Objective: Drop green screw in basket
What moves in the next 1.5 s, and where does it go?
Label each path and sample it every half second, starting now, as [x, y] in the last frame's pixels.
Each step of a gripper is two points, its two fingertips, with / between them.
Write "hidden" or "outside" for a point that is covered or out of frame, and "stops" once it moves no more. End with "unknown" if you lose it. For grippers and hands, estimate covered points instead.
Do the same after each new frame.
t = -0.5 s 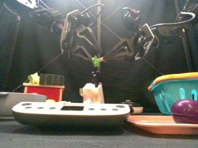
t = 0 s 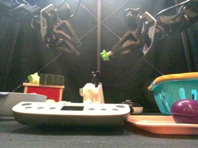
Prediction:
green toy screw: [106, 55] [135, 66] hidden hidden
left gripper: [79, 55]/[80, 44] [73, 63]/[76, 55] [68, 65]/[71, 58] [65, 64]/[67, 56]
right gripper: [110, 55]/[110, 52] [139, 63]/[138, 61] [158, 74]/[156, 73] [171, 87]/[168, 86]

